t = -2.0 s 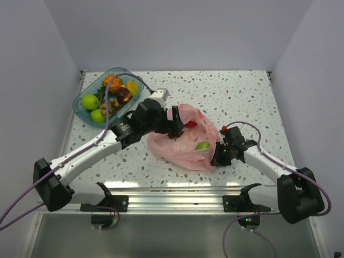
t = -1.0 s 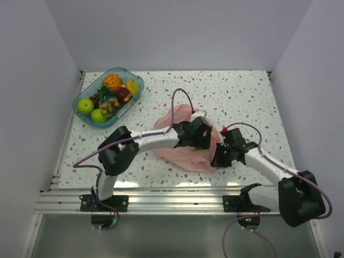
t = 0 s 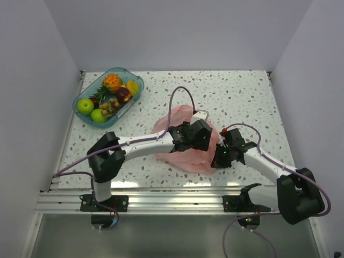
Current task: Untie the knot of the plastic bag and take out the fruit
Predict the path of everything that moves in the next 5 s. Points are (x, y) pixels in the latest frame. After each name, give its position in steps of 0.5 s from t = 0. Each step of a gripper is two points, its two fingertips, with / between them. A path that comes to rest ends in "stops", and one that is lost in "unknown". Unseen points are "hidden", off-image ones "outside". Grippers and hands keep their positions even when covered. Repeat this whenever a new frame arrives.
pink plastic bag: (184, 139) (184, 139) (184, 139) (184, 139) (184, 138) (184, 138) (181, 143) (175, 138) (175, 138) (177, 137) (174, 137)
red apple: hidden (190, 124) (190, 124) (190, 124) (190, 123) (190, 123) (191, 129) (190, 133) (190, 134) (191, 130) (184, 135)
bunch of dark red grapes: hidden (176, 132) (176, 132) (176, 132) (176, 132) (176, 132) (177, 131) (178, 128) (178, 128) (180, 126) (176, 128)
robot's left gripper: (191, 140)/(206, 144) (152, 107)/(168, 105) (99, 99)/(112, 91) (97, 97)/(112, 88) (126, 112)/(143, 108) (145, 146)/(163, 144) (157, 134)/(159, 133) (151, 114)/(167, 115) (150, 130)/(167, 132) (150, 154)/(167, 154) (151, 155)/(167, 155)
robot's right gripper: (210, 167)/(210, 167) (210, 166)/(210, 166) (210, 167)/(210, 167) (210, 165)/(211, 166) (205, 144)/(221, 143) (199, 128)/(216, 122) (204, 147)/(204, 146) (191, 144)/(209, 138) (184, 126)/(199, 114) (192, 121)/(203, 113) (185, 119)/(185, 119)

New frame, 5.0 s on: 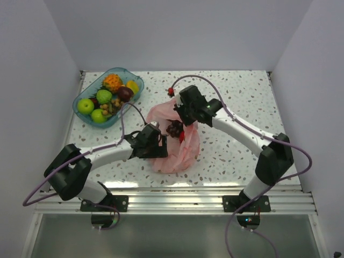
pink plastic bag: (174, 137) (177, 141) stops
red apple: (184, 135) (183, 143) (186, 142) (185, 143) (185, 145) (185, 147) (164, 129) (113, 98) (96, 87) (94, 90) (90, 92)
bunch of dark red grapes: (176, 128) (174, 133) (177, 133) (180, 131) (182, 134) hidden (181, 134) stops
robot's left gripper: (151, 156)/(167, 155) (149, 156)/(166, 154) (152, 143)/(168, 144) (165, 131)/(181, 135) (176, 139)/(192, 143) (179, 142)/(193, 146) (167, 114)/(182, 116) (100, 95)/(114, 88) (86, 88)/(98, 80) (85, 92)/(101, 83) (102, 93)/(120, 85)
robot's right gripper: (183, 120)/(183, 120) (190, 130)/(190, 130) (197, 132)/(197, 132) (198, 127)/(198, 127) (201, 136)/(201, 136) (201, 138)/(201, 138) (202, 138)/(202, 138) (202, 138)/(202, 138) (201, 139)/(201, 139) (202, 138)/(202, 138) (193, 133)/(209, 126)

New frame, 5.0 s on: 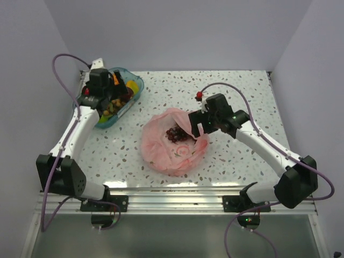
bunch of dark red grapes: (180, 134) (180, 134) (180, 134) (181, 134) (180, 134) (180, 134) (180, 135) (180, 135) (157, 105) (126, 77) (107, 90)
robot's left gripper: (106, 94)/(124, 88) (152, 128)/(171, 128) (152, 148)/(170, 150) (150, 151)/(168, 153) (164, 124)/(181, 132) (173, 123)/(186, 135) (175, 130)/(184, 140) (175, 135)/(178, 138) (157, 111)/(161, 113) (116, 80)/(120, 79) (100, 85)/(112, 81)
robot's right gripper: (192, 132)/(209, 125) (186, 127)/(201, 116) (192, 127)/(193, 127) (209, 125)/(209, 125) (205, 126)/(205, 126) stops

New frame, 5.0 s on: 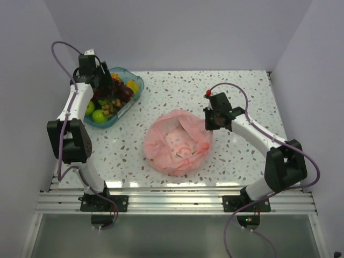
pink plastic bag: (178, 142) (178, 142) (178, 142) (178, 142) (176, 145) (174, 146) (172, 147) stops
brown kiwi: hidden hidden hidden hidden (181, 132) (172, 145) (170, 148) (170, 148) (171, 149) (172, 150) (171, 137)
robot's left gripper: (100, 85)/(112, 81) (114, 98)/(132, 93) (142, 127)/(159, 125) (147, 142)/(164, 141) (150, 151)/(168, 151) (149, 151)/(166, 150) (142, 143)/(160, 141) (154, 135)/(172, 133) (165, 144)/(180, 140) (164, 151)/(178, 147) (164, 145)/(175, 143)
robot's right gripper: (206, 127)/(206, 127) (204, 127)/(210, 126) (184, 121)/(200, 110) (186, 130)/(199, 118) (187, 128)/(187, 128) (179, 130)/(179, 130) (182, 133)/(182, 133) (184, 135)/(184, 135) (185, 138)/(185, 138) stops

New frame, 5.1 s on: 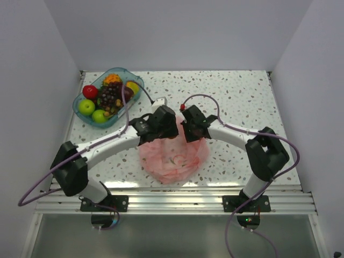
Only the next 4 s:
pink plastic bag: (174, 149) (178, 144) (183, 142) (197, 139) (211, 137) stops
brown kiwi: (170, 133) hidden (99, 112) (101, 116) stops
robot's left gripper: (165, 132)/(176, 130) (103, 102)/(113, 95) (92, 116)/(105, 104) (87, 112)/(102, 100) (72, 115)/(92, 103) (69, 136)/(89, 123) (65, 149)/(86, 138) (75, 156)/(95, 148) (77, 156)/(96, 148)
robot's right gripper: (187, 140)/(187, 140) (194, 133)/(194, 133) (197, 135)/(197, 135) (217, 128)/(218, 128) (224, 123)/(245, 127) (253, 125)/(275, 131) (256, 141)/(278, 144) (249, 143)/(270, 145) (246, 144)/(266, 145)

